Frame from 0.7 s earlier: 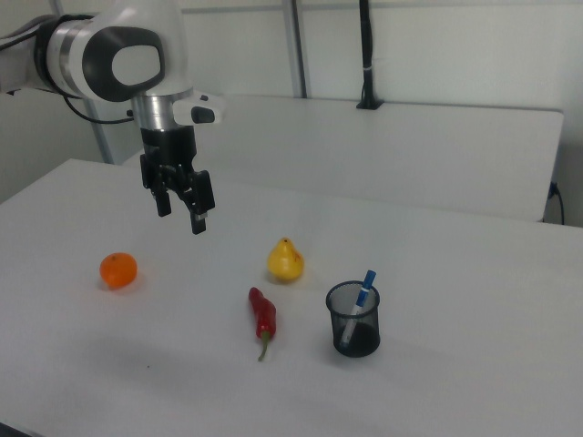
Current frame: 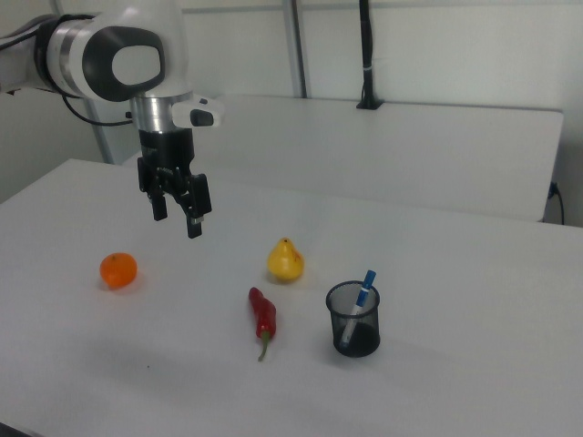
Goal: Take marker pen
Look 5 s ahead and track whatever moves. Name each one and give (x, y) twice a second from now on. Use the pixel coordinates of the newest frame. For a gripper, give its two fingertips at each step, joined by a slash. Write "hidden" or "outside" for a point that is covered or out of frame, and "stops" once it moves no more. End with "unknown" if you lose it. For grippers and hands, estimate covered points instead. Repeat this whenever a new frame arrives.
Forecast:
blue and white marker pen: (358, 308) (358, 308) (358, 308) (358, 308) (358, 308) (358, 308) (361, 289) (365, 270) (336, 250) (279, 229) (234, 231)
gripper: (196, 237)/(165, 221) (204, 230)/(173, 214) (265, 215)/(235, 196) (340, 245)/(310, 222) (383, 272)/(352, 251) (389, 283)/(367, 267) (382, 278)/(376, 274) (385, 263)/(380, 259) (388, 196)/(382, 192) (325, 182)/(319, 178) (247, 196)/(242, 193)

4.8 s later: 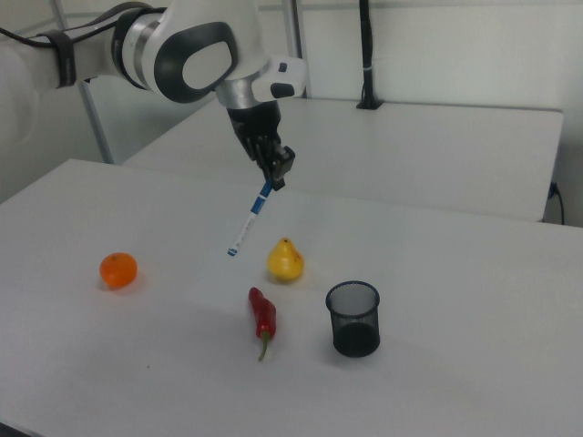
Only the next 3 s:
blue and white marker pen: (251, 218) (216, 245) (182, 272) (177, 289) (177, 305) stops
gripper: (280, 188)/(275, 185) (227, 209)/(222, 206) (203, 245)/(198, 243) (201, 281)/(196, 279) (208, 284)/(194, 280) (220, 266)/(191, 258) (228, 234)/(198, 223)

